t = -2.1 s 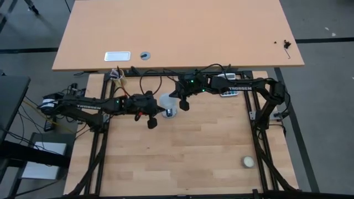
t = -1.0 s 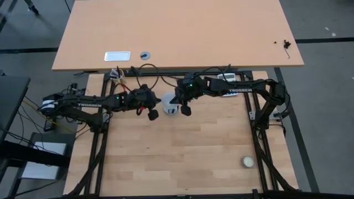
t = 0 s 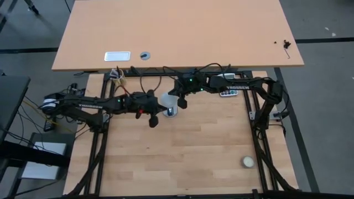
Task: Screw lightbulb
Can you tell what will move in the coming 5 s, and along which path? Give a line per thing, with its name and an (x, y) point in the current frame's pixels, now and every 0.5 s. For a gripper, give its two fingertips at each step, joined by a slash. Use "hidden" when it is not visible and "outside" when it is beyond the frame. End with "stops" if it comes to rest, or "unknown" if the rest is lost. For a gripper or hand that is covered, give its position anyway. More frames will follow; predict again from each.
robot's left gripper: (167, 109)/(167, 109) (166, 106)/(166, 106) (163, 101)/(163, 101) (160, 96)/(160, 96) (159, 103)/(159, 103) (165, 109)/(165, 109) (164, 105)/(164, 105) (161, 98)/(161, 98) (158, 92)/(158, 92) (162, 102)/(162, 102) (164, 106)/(164, 106)

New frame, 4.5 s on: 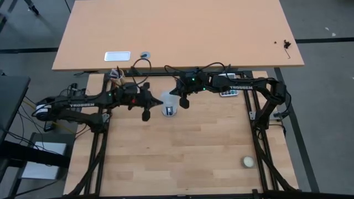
robot's left gripper: (162, 102)/(162, 102) (164, 106)/(164, 106) (162, 102)/(162, 102) (161, 95)/(161, 95) (158, 98)/(158, 98) (164, 107)/(164, 107) (163, 104)/(163, 104) (161, 98)/(161, 98) (160, 96)/(160, 96) (159, 96)/(159, 96) (165, 108)/(165, 108)
robot's right gripper: (170, 93)/(170, 93) (171, 94)/(171, 93) (172, 96)/(172, 96) (170, 100)/(170, 100) (170, 93)/(170, 92) (171, 93)/(171, 93) (173, 96)/(173, 95) (172, 100)/(172, 100) (170, 96)/(170, 95) stops

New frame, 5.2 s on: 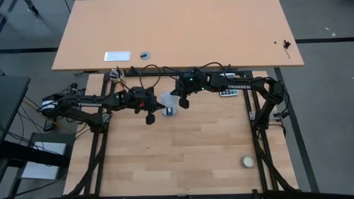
robot's left gripper: (165, 107)/(165, 107) (164, 102)/(164, 102) (161, 96)/(161, 96) (160, 94)/(160, 94) (161, 95)/(161, 95) (162, 92)/(162, 92) (160, 91)/(160, 91) (160, 96)/(160, 96) stops
robot's right gripper: (171, 94)/(171, 94) (171, 96)/(171, 96) (171, 99)/(171, 99) (170, 97)/(170, 96) (171, 94)/(171, 94) (172, 95)/(172, 94) (175, 93)/(176, 90) (179, 95)/(179, 95) (180, 95)/(180, 95) (177, 97)/(177, 97) (177, 96)/(177, 96)

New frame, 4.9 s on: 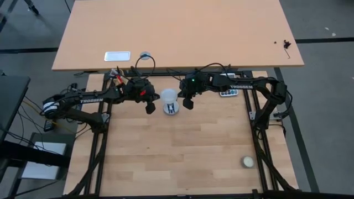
robot's left gripper: (161, 97)/(161, 97) (161, 98)/(161, 98) (162, 101)/(162, 101) (158, 96)/(158, 96) (160, 85)/(160, 85) (166, 86)/(166, 86) (166, 89)/(166, 89) (166, 93)/(166, 93) (165, 93)/(165, 93) (167, 88)/(167, 88) (167, 89)/(167, 89)
robot's right gripper: (177, 96)/(177, 96) (177, 97)/(177, 97) (179, 98)/(179, 98) (182, 96)/(182, 95) (173, 99)/(173, 99) (171, 101)/(171, 101) (173, 99)/(173, 98) (174, 94)/(174, 94) (173, 97)/(173, 96) (173, 103)/(173, 103) (174, 104)/(174, 104)

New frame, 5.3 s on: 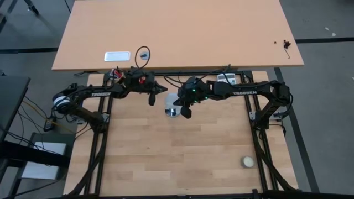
robot's right gripper: (174, 104)/(174, 104) (174, 102)/(174, 102) (177, 98)/(177, 98) (178, 102)/(178, 102) (183, 108)/(183, 108) (179, 105)/(179, 105) (179, 103)/(179, 103) (180, 101)/(180, 101) (181, 99)/(181, 99) (182, 97)/(182, 96) (182, 100)/(182, 99)

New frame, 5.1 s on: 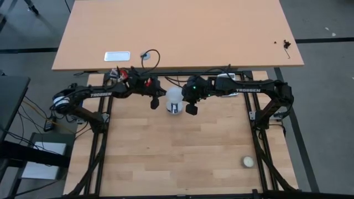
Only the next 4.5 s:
robot's right gripper: (182, 100)/(183, 100) (183, 100)/(183, 100) (184, 101)/(184, 101) (188, 101)/(188, 100) (188, 100)/(188, 100) (188, 103)/(188, 103) (189, 110)/(189, 109) (189, 113)/(189, 113) (191, 117)/(191, 117) (193, 116)/(193, 116)

